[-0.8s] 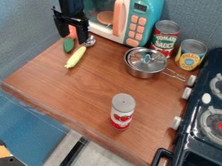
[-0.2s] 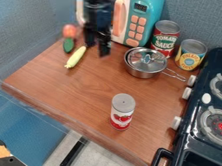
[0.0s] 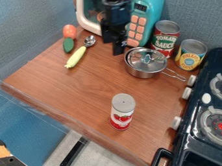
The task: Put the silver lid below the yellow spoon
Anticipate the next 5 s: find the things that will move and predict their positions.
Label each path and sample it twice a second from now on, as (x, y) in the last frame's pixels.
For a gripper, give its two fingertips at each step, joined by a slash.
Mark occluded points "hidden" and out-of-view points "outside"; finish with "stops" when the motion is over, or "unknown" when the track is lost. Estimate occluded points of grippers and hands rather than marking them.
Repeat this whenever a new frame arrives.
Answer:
silver lid: (147, 60) (147, 60) (147, 60) (147, 60) (146, 61) (145, 64) (120, 66) (90, 67) (59, 69) (60, 76) (61, 83)
black robot gripper: (108, 42)/(118, 54) (136, 38)/(144, 52) (140, 44)/(146, 58) (142, 51)/(147, 64) (143, 57)/(146, 64) (142, 61)/(144, 65) (117, 63)/(119, 67) (87, 65)/(89, 69) (57, 67)/(59, 71) (57, 72)/(59, 78) (57, 78)/(60, 85)

